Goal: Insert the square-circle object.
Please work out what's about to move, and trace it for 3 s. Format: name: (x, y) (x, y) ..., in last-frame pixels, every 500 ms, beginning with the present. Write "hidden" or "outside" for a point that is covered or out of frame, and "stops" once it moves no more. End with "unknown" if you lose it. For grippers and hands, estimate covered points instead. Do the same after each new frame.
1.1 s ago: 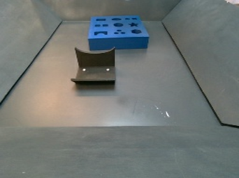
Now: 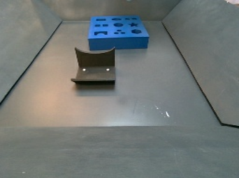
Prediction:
light blue square-circle peg: hidden (133, 1) (133, 4) (133, 7) (132, 8) (130, 8) (129, 9)

